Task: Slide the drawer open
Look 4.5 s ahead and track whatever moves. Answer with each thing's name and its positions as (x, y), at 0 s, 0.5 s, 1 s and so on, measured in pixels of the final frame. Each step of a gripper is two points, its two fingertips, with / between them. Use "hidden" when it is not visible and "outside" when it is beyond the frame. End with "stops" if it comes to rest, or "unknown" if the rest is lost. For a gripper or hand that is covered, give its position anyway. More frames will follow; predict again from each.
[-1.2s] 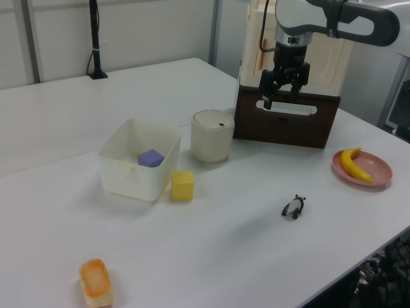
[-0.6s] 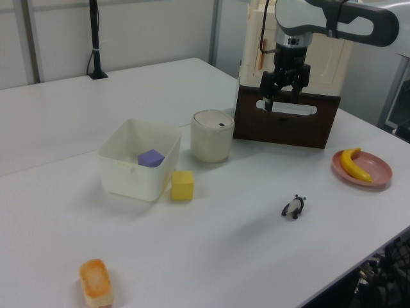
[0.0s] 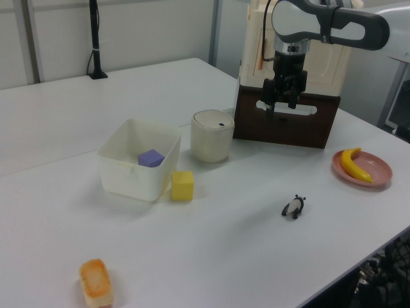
dark brown drawer with white handle: (288, 106) (288, 106) (288, 106) (288, 106) (288, 106) (288, 107) (288, 108) (289, 114) stops
gripper: (291, 108)/(270, 116) (295, 101)/(282, 114) (291, 98)/(281, 115) (292, 100)/(286, 119) (286, 109)/(285, 116) (286, 111)/(286, 114) (286, 112)/(286, 115) (286, 122)/(286, 125) (280, 119)/(279, 129) (270, 110)/(265, 131)

